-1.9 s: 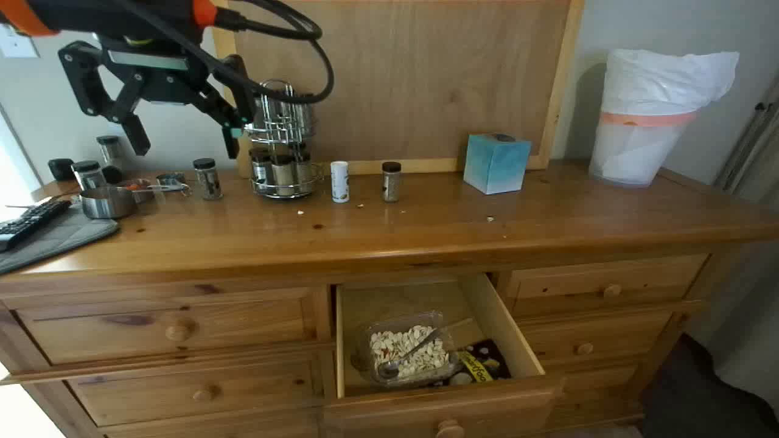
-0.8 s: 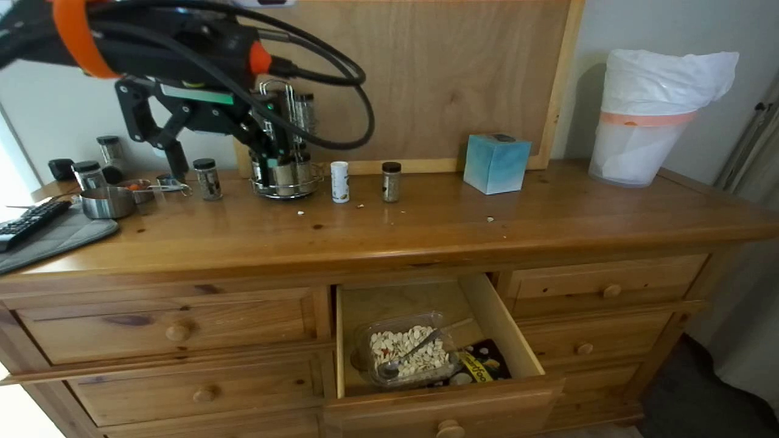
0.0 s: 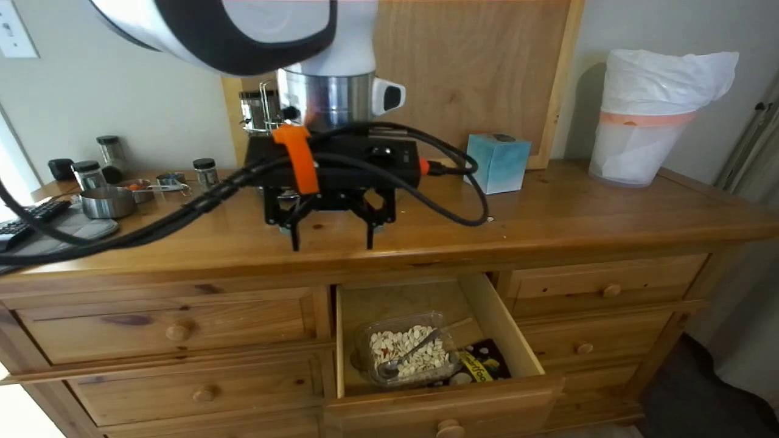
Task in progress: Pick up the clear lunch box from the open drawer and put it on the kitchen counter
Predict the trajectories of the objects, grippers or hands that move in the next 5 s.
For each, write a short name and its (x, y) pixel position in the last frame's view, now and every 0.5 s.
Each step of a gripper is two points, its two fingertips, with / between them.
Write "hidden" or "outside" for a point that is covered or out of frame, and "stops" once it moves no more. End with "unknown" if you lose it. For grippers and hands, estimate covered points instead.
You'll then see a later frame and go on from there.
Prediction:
gripper: (366, 245)/(300, 246) (417, 279)/(356, 283) (442, 290)/(388, 295) (443, 292)/(390, 296) (443, 296)/(390, 300) (467, 318)/(416, 324) (477, 335)/(429, 340) (478, 340)/(435, 347) (473, 343)/(435, 350) (461, 344)/(444, 347) (452, 347)/(450, 347)

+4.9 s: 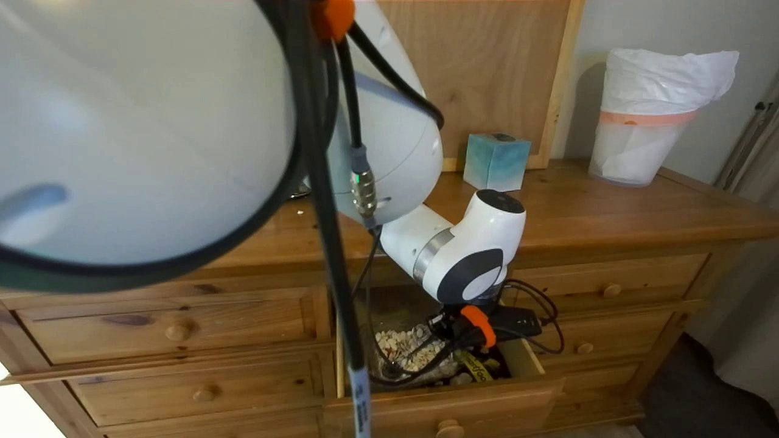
clear lunch box with seeds and spoon: (410, 350) (406, 347) (402, 344) (399, 336) (397, 327) (393, 312) (386, 297) (371, 278) (346, 233) (320, 208) (321, 209)
gripper: (452, 347)/(450, 347) (449, 341)/(447, 341) (444, 339)/(442, 339) (430, 332)/(428, 331) (432, 330)/(430, 330) (443, 327)/(441, 326) (431, 300)/(429, 299) (415, 282)/(413, 281) (393, 236)/(391, 235) (366, 210)/(364, 209) (367, 210)/(365, 209)

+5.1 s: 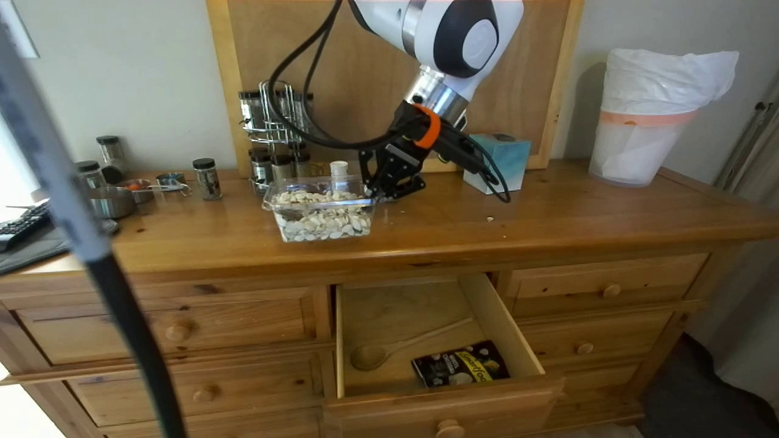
clear lunch box with seeds and spoon: (321, 209) (289, 209) (247, 217) (219, 212) (191, 208) (167, 205) (167, 214) stops
gripper: (367, 210)/(365, 209) (335, 209)/(333, 208) (294, 216)/(292, 215) (251, 210)/(249, 209) (225, 209)/(223, 208) (219, 211)/(217, 209) (225, 211)/(207, 203) (239, 202)/(198, 183) (251, 194)/(201, 168) (328, 171)/(263, 153) (409, 111)/(336, 107)

